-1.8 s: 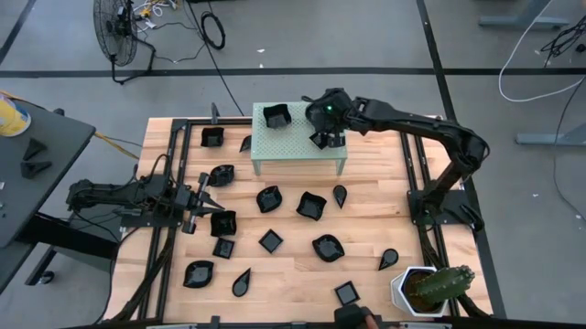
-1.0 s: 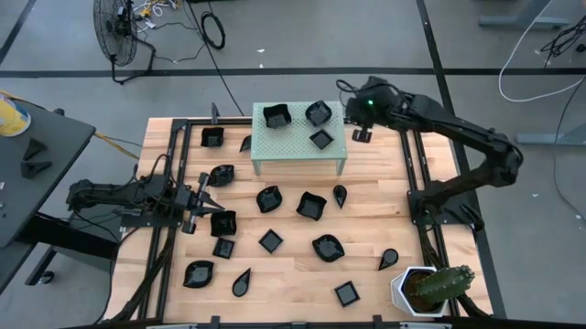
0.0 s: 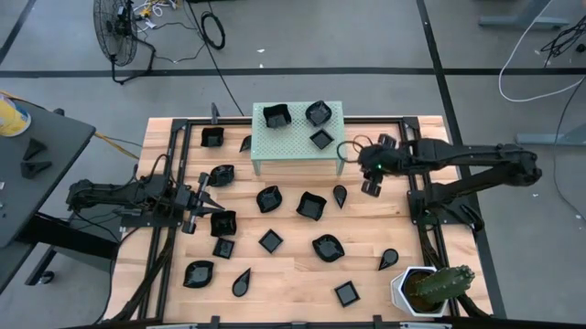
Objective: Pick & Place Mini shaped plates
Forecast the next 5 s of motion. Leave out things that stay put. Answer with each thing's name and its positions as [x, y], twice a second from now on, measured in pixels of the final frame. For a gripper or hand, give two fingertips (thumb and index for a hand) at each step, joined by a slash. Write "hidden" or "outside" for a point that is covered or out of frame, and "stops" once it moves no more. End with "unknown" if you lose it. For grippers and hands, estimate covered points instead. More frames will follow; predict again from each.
black teardrop dish: [340, 196] [340, 196] [340, 196] [340, 196] [340, 196] [340, 196] [340, 196] [340, 196] [338, 195] [323, 189] [305, 172]
robot's right gripper: [360, 170]/[363, 161] [356, 198]/[357, 188] [350, 209]/[347, 200] [349, 212]/[343, 206] [346, 199]/[341, 193] [345, 202]/[339, 197] [343, 203]/[337, 198] [340, 201]/[339, 199] [340, 200]/[340, 200] [326, 195]/[326, 195] [311, 178]/[310, 178]

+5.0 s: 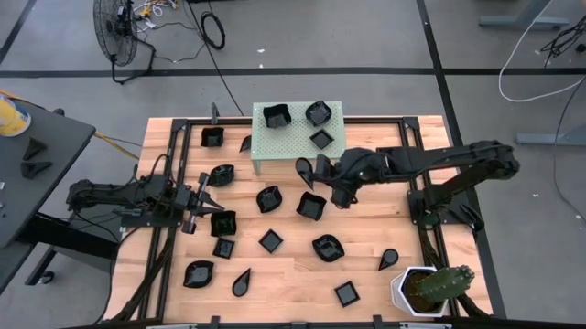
black teardrop dish: [305, 172] hidden hidden hidden hidden [281, 140] stops
robot's right gripper: [311, 178]/[310, 178] [290, 159]/[290, 159] [273, 152]/[273, 152] [280, 146]/[280, 146] [277, 144]/[277, 144] [277, 145]/[277, 145] [277, 145]/[277, 145] [277, 146]/[277, 142] [280, 146]/[280, 138] [293, 158]/[292, 149] [325, 181]/[323, 173]

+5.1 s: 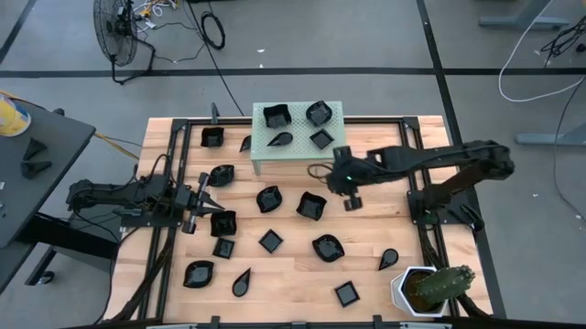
robot's right gripper: [331, 185]/[329, 177] [357, 213]/[352, 205] [375, 239]/[368, 233] [386, 246]/[378, 243] [385, 253]/[377, 250] [390, 254]/[382, 250] [387, 257]/[380, 252] [389, 261]/[382, 256] [385, 259]/[378, 253] stops

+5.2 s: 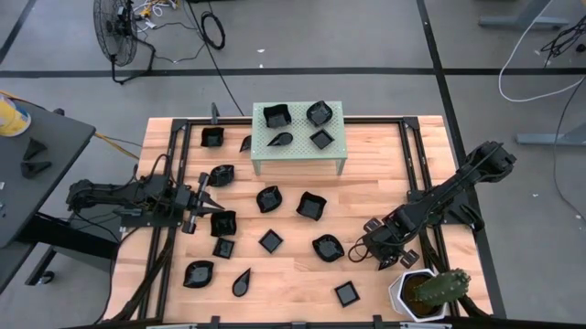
black teardrop dish: [388, 259] [387, 260] [383, 260] [373, 248] [356, 225] [333, 189] [317, 161] [305, 149] [294, 137] [286, 131] [284, 133]
robot's right gripper: [385, 255]/[383, 253] [384, 254]/[384, 254] [383, 254]/[383, 254] [372, 244]/[372, 244] [356, 219]/[356, 219] [335, 184]/[335, 184] [315, 151]/[315, 151] [300, 136]/[300, 136] [291, 122]/[291, 122] [285, 126]/[285, 126] [281, 129]/[281, 129]

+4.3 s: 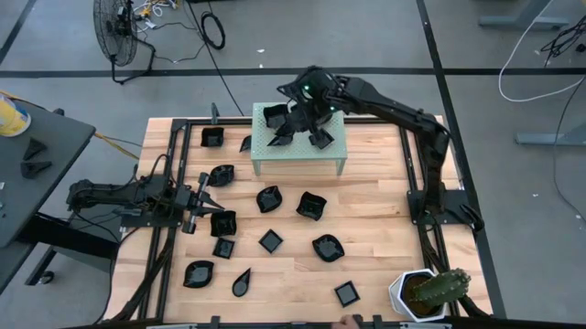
human hand: [331, 326]/[342, 318] [321, 324]/[333, 317] [311, 322]/[323, 316] [303, 321]/[315, 316] [303, 320]/[316, 318] [302, 320]/[317, 320] outside outside outside outside outside
robot's right gripper: [287, 122]/[287, 122] [281, 127]/[281, 127] [283, 132]/[283, 132] [281, 128]/[281, 128] [282, 128]/[281, 127] [282, 127]/[282, 126] [291, 146]/[291, 145] [320, 174]/[320, 172] [327, 194]/[327, 187] [324, 203]/[328, 199] [322, 209]/[331, 206]

